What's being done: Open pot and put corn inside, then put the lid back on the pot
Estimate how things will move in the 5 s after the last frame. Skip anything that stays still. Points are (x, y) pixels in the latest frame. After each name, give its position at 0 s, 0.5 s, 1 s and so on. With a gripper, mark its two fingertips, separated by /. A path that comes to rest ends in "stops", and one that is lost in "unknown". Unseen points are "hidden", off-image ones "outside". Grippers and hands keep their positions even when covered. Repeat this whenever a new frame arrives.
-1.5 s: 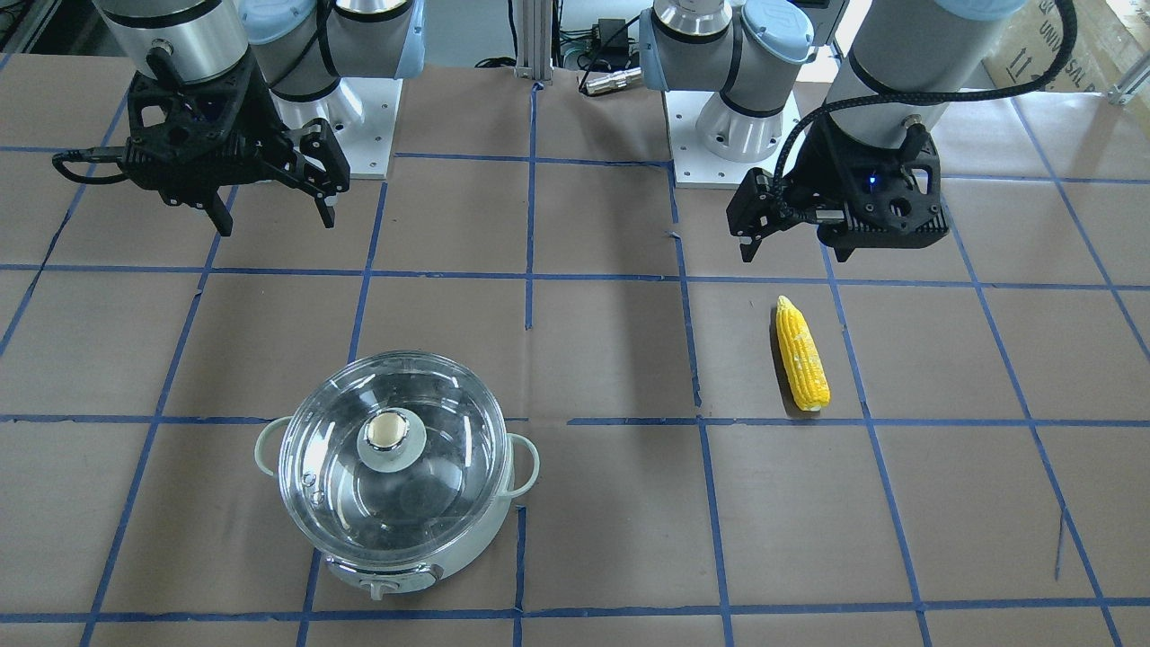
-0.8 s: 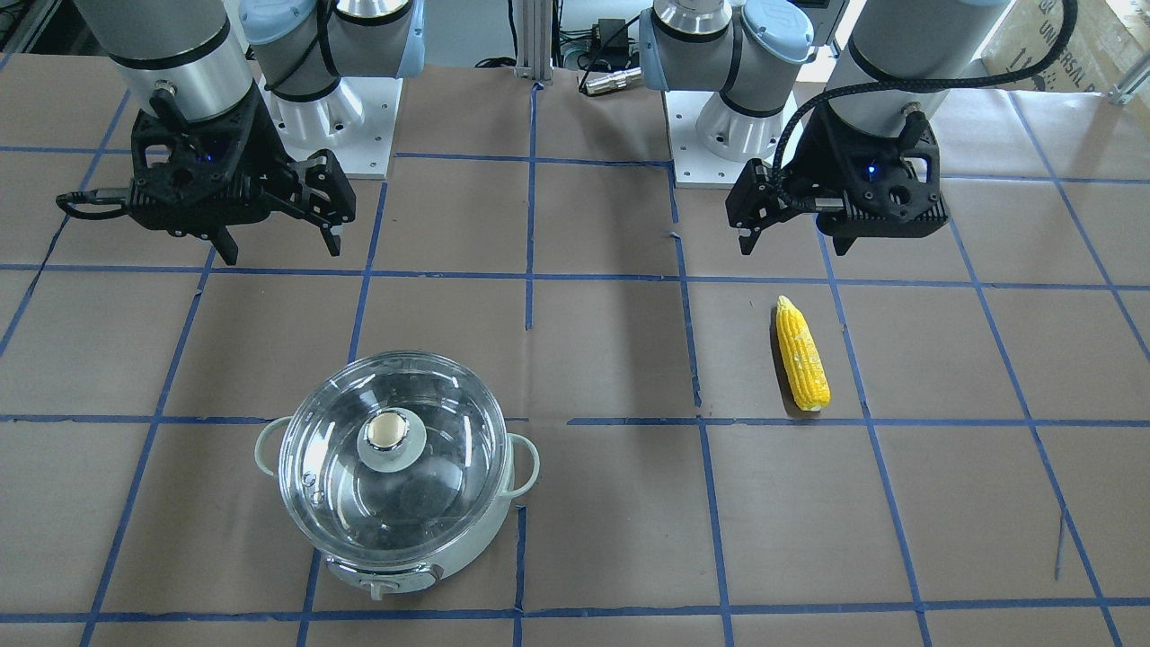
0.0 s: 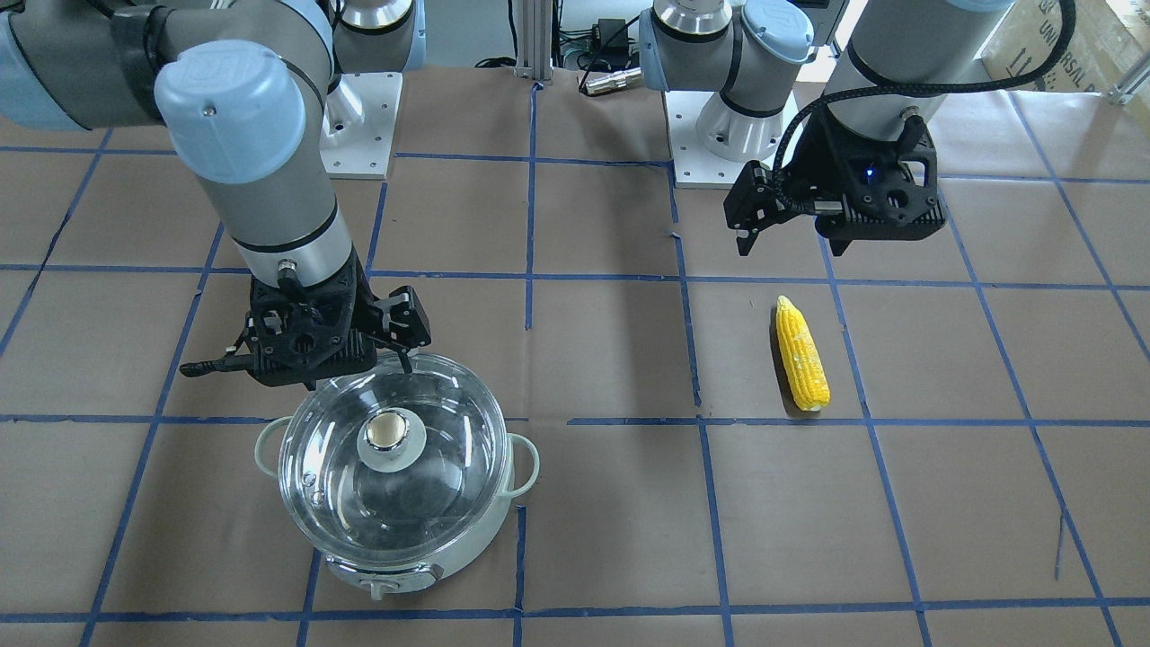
glass pot lid with knob: (394, 451) (394, 451) (394, 451) (394, 451) (383, 430) (372, 407) (353, 366) (325, 303) (297, 240) (290, 237) (285, 238)
robot's left gripper: (830, 250)/(745, 250) (830, 250)/(746, 250) (830, 254)/(746, 254) (830, 258)/(746, 258) (830, 260)/(745, 260) (833, 261)/(748, 261) (838, 271)/(757, 271) (857, 327)/(787, 324) (845, 360)/(786, 356) (828, 370)/(773, 367) (809, 376)/(783, 374)
robot's right gripper: (407, 371)/(319, 386) (415, 409)/(328, 426) (433, 426)/(351, 443) (434, 435)/(361, 451) (418, 440)/(372, 449) (406, 418)/(359, 427) (369, 325)/(317, 334) (319, 232)/(267, 238) (314, 215)/(264, 220) (309, 214)/(259, 219) (301, 216)/(251, 221)

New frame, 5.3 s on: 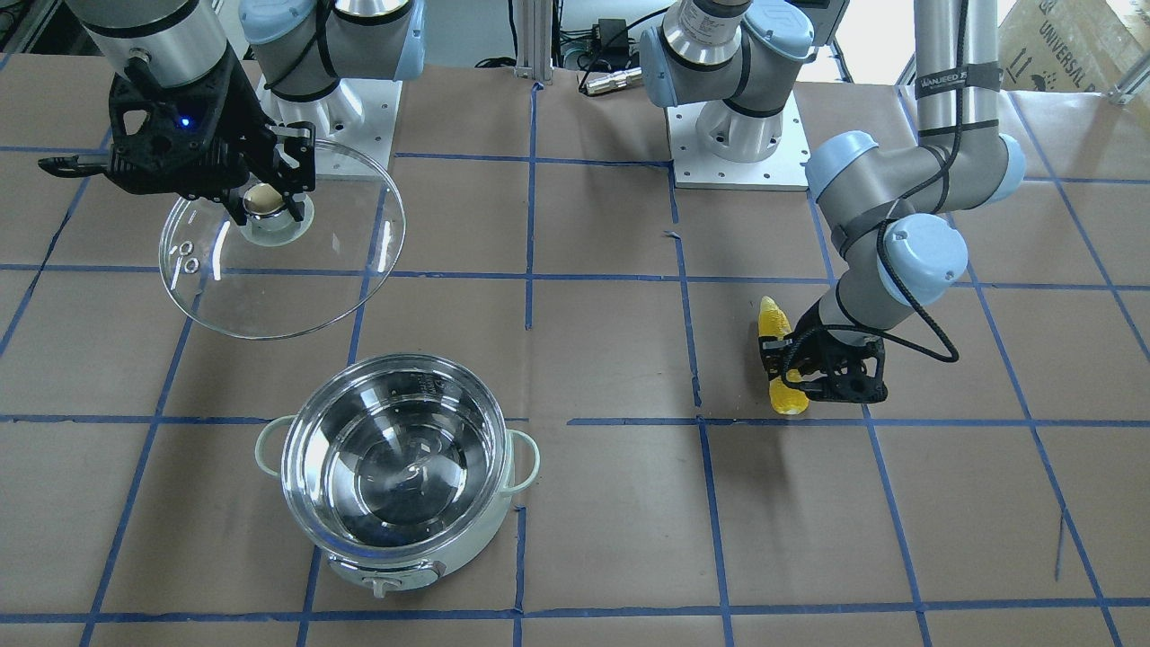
glass pot lid with knob: (282, 239) (281, 235) (281, 230) (281, 227) (283, 225) (288, 232) (300, 258) (336, 340) (371, 421) (381, 432) (390, 442)
yellow corn cob: (782, 359) (667, 391) (552, 422) (478, 446) (443, 465) (407, 470) (379, 465) stops
robot's left gripper: (790, 377)/(772, 376) (700, 383)/(680, 383) (568, 418)/(545, 416) (472, 453)/(448, 449) (450, 472)/(424, 468) (488, 473)/(406, 461) (616, 460)/(527, 451) (787, 362)/(700, 362) (834, 268)/(749, 270) (837, 237)/(747, 236) (833, 252)/(744, 250)
robot's right gripper: (299, 218)/(250, 222) (298, 219)/(249, 222) (296, 213)/(248, 216) (299, 208)/(251, 211) (299, 207)/(252, 210) (300, 207)/(252, 210) (315, 245)/(268, 249) (353, 342)/(304, 349) (394, 406)/(345, 416) (407, 432)/(361, 442) (416, 427)/(371, 438)

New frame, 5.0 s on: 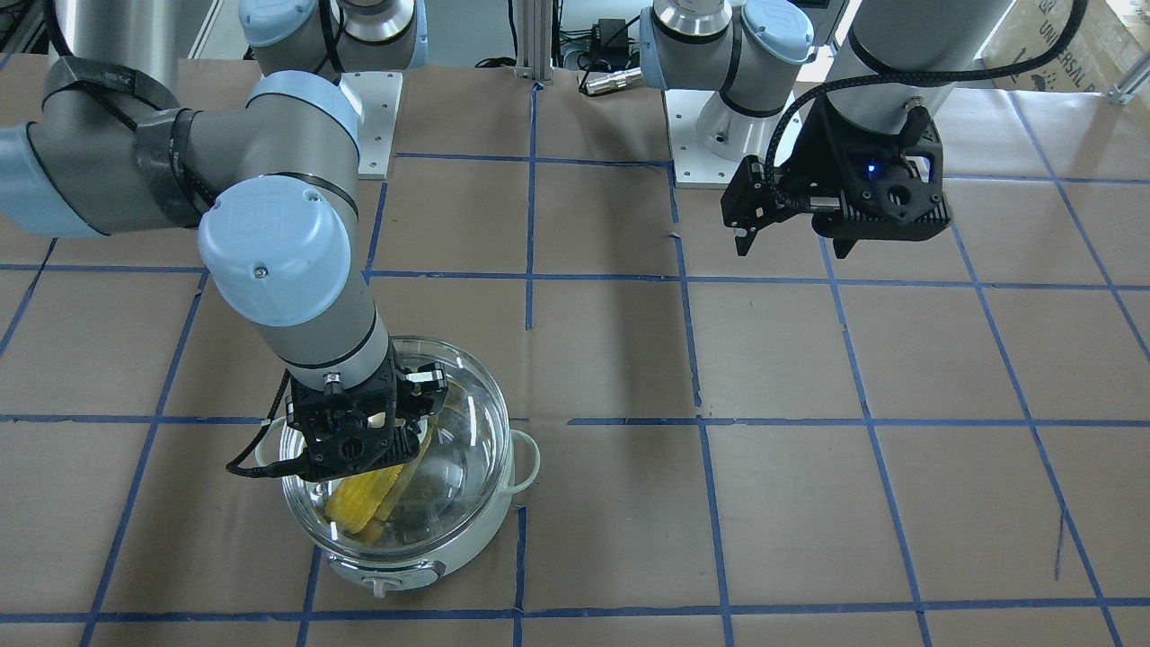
robot's right gripper: (416, 428)/(370, 438) (418, 426)/(373, 438) (416, 428)/(371, 439) (417, 431)/(371, 443) (433, 426)/(350, 445) (407, 378)/(319, 395) (334, 297)/(239, 307) (323, 254)/(226, 262) (329, 251)/(235, 259) (331, 249)/(237, 257) (363, 291)/(269, 303)

